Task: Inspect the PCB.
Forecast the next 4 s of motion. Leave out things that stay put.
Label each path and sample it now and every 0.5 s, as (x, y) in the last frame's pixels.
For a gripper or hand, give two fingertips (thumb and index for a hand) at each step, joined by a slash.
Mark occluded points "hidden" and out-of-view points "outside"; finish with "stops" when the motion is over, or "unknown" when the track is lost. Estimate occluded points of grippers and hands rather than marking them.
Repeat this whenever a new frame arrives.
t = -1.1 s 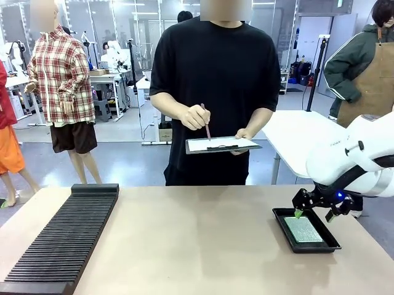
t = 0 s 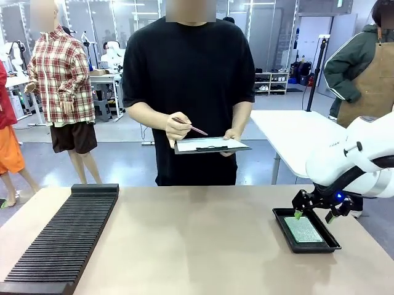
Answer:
clipboard with white paper: (211, 145) (215, 138) (222, 145) (217, 144) (210, 139) (207, 136) (205, 140) (200, 137) (195, 136)
pink pen: (190, 127) (191, 121) (199, 124) (196, 122) (196, 122) (199, 128) (202, 135) (200, 133) (193, 133)
hand on the left: (188, 122)/(190, 127) (191, 117)/(192, 121) (198, 120)/(199, 124) (197, 118)/(197, 122) (197, 118)/(194, 124) (203, 128)/(195, 131) (198, 134)/(192, 137) (165, 131)/(162, 143) (160, 128)/(172, 142)
hand on the right: (225, 138)/(222, 152) (226, 134)/(218, 142) (232, 139)/(225, 153) (233, 138)/(228, 152) (233, 135)/(226, 143) (230, 133)/(222, 140) (225, 134)/(220, 143) (219, 133)/(213, 142) (214, 133)/(208, 142)
robot's right gripper: (325, 222)/(297, 217) (347, 204)/(317, 196) outside/(380, 173) outside stops

